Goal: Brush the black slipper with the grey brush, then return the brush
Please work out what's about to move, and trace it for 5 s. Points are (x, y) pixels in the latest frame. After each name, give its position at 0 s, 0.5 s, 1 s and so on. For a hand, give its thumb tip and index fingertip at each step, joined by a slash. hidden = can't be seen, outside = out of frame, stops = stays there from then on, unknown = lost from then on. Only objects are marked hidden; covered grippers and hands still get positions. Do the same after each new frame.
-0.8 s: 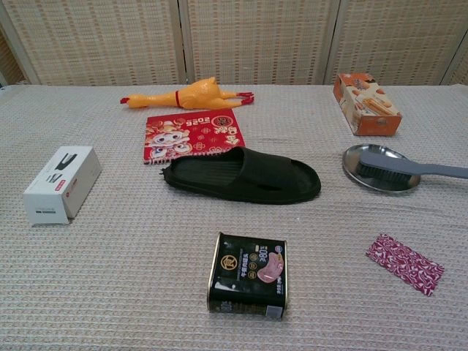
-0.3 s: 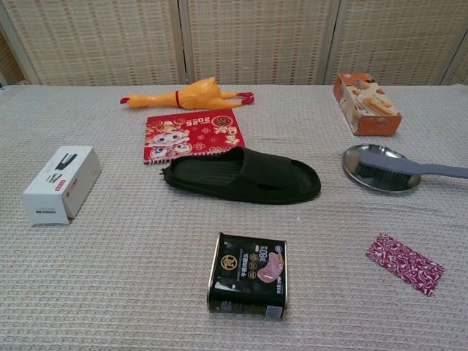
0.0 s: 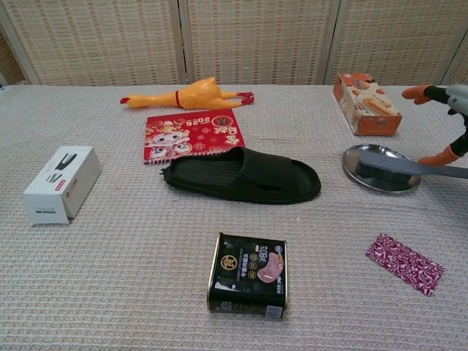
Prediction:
grey brush: (413, 168) (413, 168) (413, 167) (413, 169) (415, 170) (413, 166) (402, 158) (356, 144) (319, 150) (317, 155) (298, 152)
right robot hand: (419, 162)/(402, 94) (398, 174)/(385, 133) (389, 181)/(380, 153) (382, 179)/(376, 156) (382, 179)/(380, 158) (378, 173)/(380, 152) (365, 163)/(369, 141) (317, 152)/(318, 129) (282, 160)/(281, 137) (279, 165)/(278, 140) (259, 162)/(258, 137)

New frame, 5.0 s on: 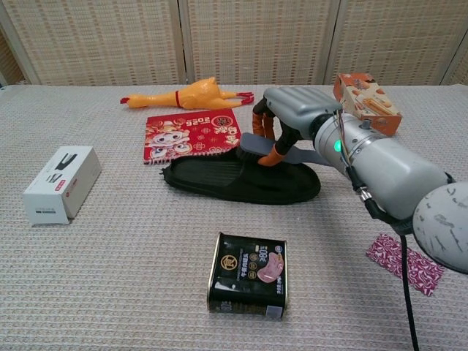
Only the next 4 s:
grey brush: (298, 152) (304, 153) (319, 147) (364, 137) (416, 153) (420, 168) (415, 166) (412, 162) (412, 162)
right robot hand: (259, 162)/(258, 137) (263, 162)/(262, 137) (277, 156)/(275, 130) (324, 147)/(319, 122) (379, 166)/(369, 141) (384, 176)/(376, 151) (381, 165)/(372, 136) (395, 162)/(378, 117) (445, 153)/(409, 83)

